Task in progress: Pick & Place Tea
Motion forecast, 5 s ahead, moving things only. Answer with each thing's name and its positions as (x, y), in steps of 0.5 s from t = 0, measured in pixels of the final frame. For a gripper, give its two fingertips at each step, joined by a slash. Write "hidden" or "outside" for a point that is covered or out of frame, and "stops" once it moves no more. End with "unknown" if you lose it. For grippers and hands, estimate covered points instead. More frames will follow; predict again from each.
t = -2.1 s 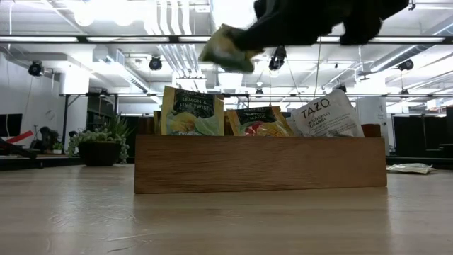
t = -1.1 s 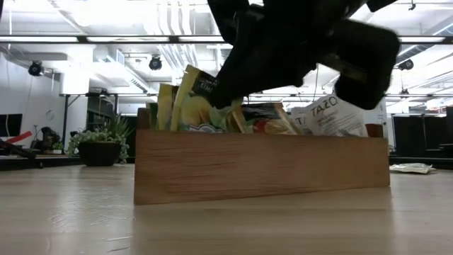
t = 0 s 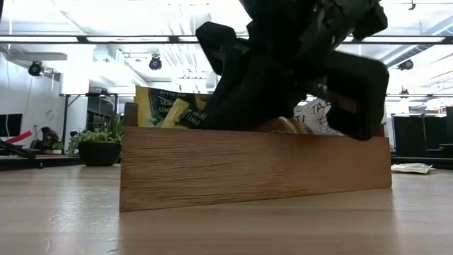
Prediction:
yellow-green lemon tea packet: (191, 142) (183, 121) stops
yellow-green lemon tea packet: (411, 168) (411, 168) (411, 168) (411, 168) (411, 168) (413, 168) hidden hidden (329, 18) (309, 12) (302, 6)
robot's right gripper: (200, 131)/(200, 131) (196, 109)/(190, 103) (220, 97)/(196, 82) (293, 54)/(271, 54) (367, 106)/(372, 104) (403, 172)/(412, 171) (365, 152)/(365, 152) outside (322, 16)/(322, 16) (298, 8)/(298, 8) outside

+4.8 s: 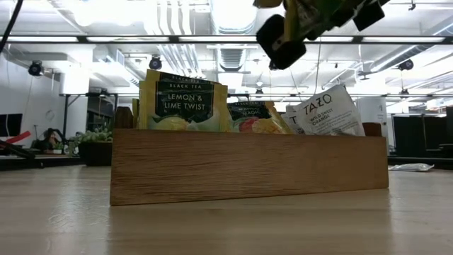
yellow-green lemon tea packet: (183, 125) (183, 125) (183, 125) (183, 125) (183, 125) (183, 125) (182, 128) (179, 130) (192, 130) (208, 130) (211, 130)
yellow-green lemon tea packet: (299, 6) (306, 6) (309, 12) (285, 10) (237, 39) (196, 73) (184, 84) (170, 117) (185, 120) (203, 120) (209, 120)
wooden tea box: (251, 162) (251, 162) (251, 162) (251, 162) (251, 162) (251, 162) (253, 161) (254, 161) (267, 161) (283, 161) (286, 160)
robot's left gripper: outside outside outside outside outside (171, 43)/(171, 43) (165, 50)/(165, 50) (140, 100)/(140, 100) (172, 93)/(172, 93) (178, 97)/(176, 97) (216, 76)/(214, 80)
robot's right gripper: outside outside outside/(282, 2) outside/(282, 25) (304, 49)/(294, 64) (306, 54)/(298, 67) (307, 56)/(299, 69) stops

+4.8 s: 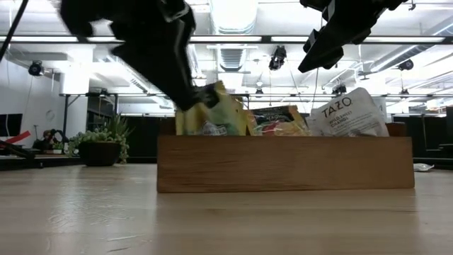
yellow-green lemon tea packet: (208, 118) (210, 122) (213, 124) (214, 118) (216, 113) (218, 111) (218, 114) (219, 117) (218, 117) (206, 131) (202, 133)
robot's left gripper: (195, 87)/(193, 91) (219, 79)/(218, 81) (208, 117)/(208, 119) (210, 96)/(210, 97) (215, 87)/(215, 89) (218, 61)/(219, 63) (211, 65)/(211, 67) (230, 77)/(229, 80) (246, 87)/(246, 87) (216, 143)/(216, 143) (214, 139)/(214, 139)

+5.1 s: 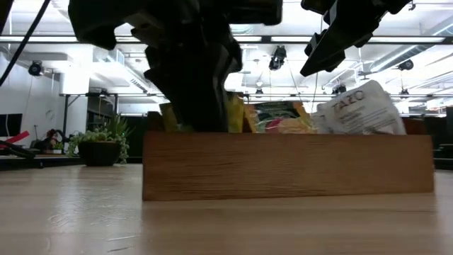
yellow-green lemon tea packet: (202, 132) (204, 128) (206, 123) stops
robot's left gripper: (224, 132)/(224, 132) (253, 87)/(253, 87) (211, 48)/(211, 48) (235, 18)/(235, 18) outside outside outside outside outside outside outside
robot's right gripper: (311, 61)/(302, 74) (311, 61)/(302, 74) (323, 73)/(315, 85) (348, 81)/(341, 89) (382, 112)/(381, 115) (392, 127)/(401, 127) (399, 158)/(410, 157) (390, 171)/(391, 171) (288, 21)/(288, 21) (296, 1)/(295, 1) (287, 10)/(286, 11)

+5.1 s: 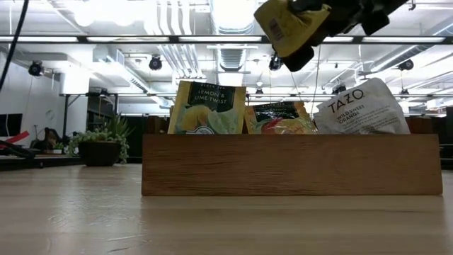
yellow-green lemon tea packet: (207, 120) (207, 120) (207, 120) (207, 120) (207, 120) (207, 120) (207, 120) (207, 120) (207, 120) (207, 120) (218, 123)
yellow tea packet with barcode: (290, 24) (292, 7) (297, 3) (271, 16) (236, 1) (236, 0) hidden hidden (263, 0) (233, 37) (220, 124)
wooden tea box: (292, 161) (292, 161) (292, 161) (292, 161) (292, 161) (292, 161) (292, 161) (292, 161) (292, 161) (292, 161) (305, 161)
robot's left gripper: outside (272, 7)/(273, 6) outside (249, 6)/(249, 6) outside outside outside outside outside outside outside
robot's right gripper: (287, 11)/(286, 12) outside outside outside outside outside outside outside outside (242, 39)/(241, 39) (232, 123)/(232, 123)

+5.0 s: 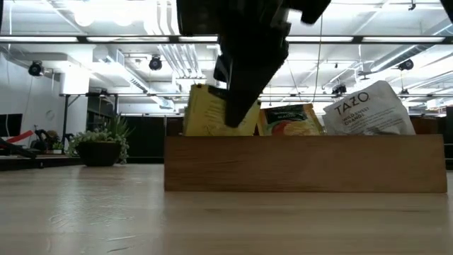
yellow tea packet with barcode: (220, 124) (217, 115) (217, 115) (217, 112) (216, 108) (217, 105) (218, 108) (222, 125) (221, 115) stops
robot's right gripper: (232, 123)/(232, 123) (230, 112)/(227, 115) (241, 11)/(234, 31) (243, 55)/(230, 72) (211, 79)/(208, 83) (215, 80)/(212, 84) (223, 106)/(223, 106) (220, 161)/(220, 161) (222, 78)/(222, 78) (215, 87)/(215, 87) (213, 66)/(213, 66)

